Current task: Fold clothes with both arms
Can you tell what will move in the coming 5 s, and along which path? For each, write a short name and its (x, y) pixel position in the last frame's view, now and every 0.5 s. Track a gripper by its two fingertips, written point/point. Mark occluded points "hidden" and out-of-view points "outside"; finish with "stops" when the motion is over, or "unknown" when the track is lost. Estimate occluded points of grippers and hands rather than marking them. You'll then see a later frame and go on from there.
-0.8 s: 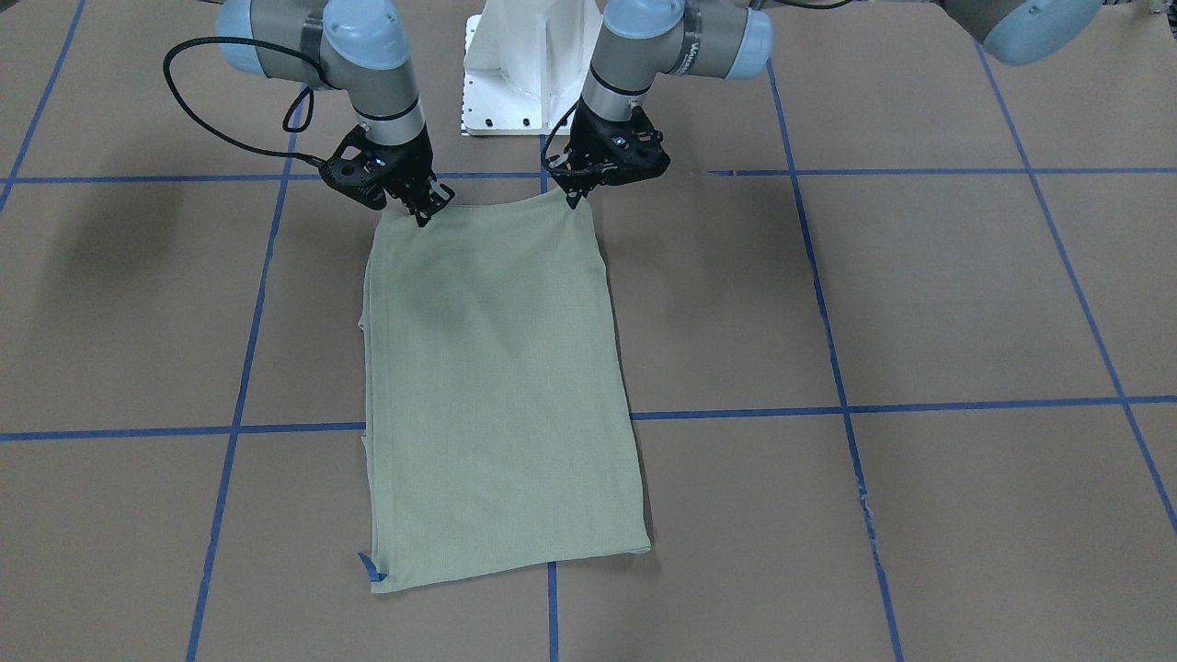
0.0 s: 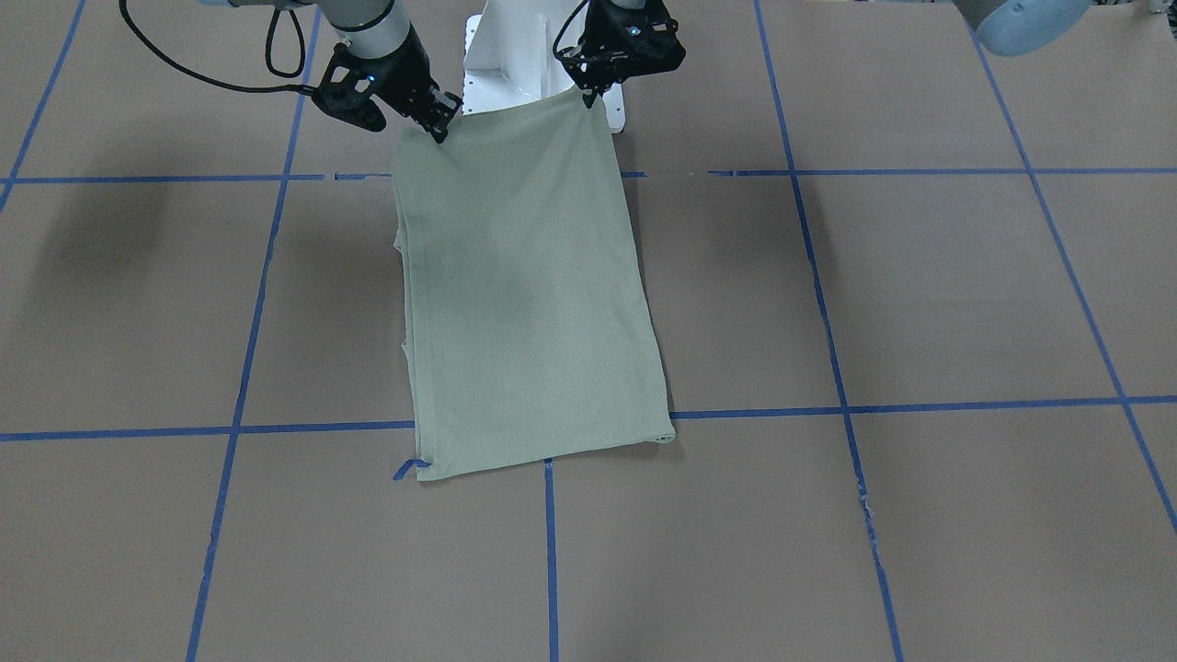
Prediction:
green shirt: (530, 294) (538, 278) (539, 309) (539, 335) (540, 347) (540, 353) stops
robot's left gripper: (596, 95)/(593, 95) (608, 94)/(605, 94) (618, 178)/(615, 178) (624, 282)/(621, 283) (634, 347)/(631, 347) (673, 398)/(637, 409) (729, 404)/(667, 419) (880, 379)/(812, 382) (1115, 333)/(1027, 327) outside outside
robot's right gripper: (443, 126)/(441, 125) (449, 142)/(446, 141) (449, 207)/(446, 206) (457, 295)/(455, 293) (466, 366)/(462, 364) (469, 427)/(431, 405) (443, 440)/(385, 411) (286, 431)/(217, 412) (64, 397)/outside outside outside

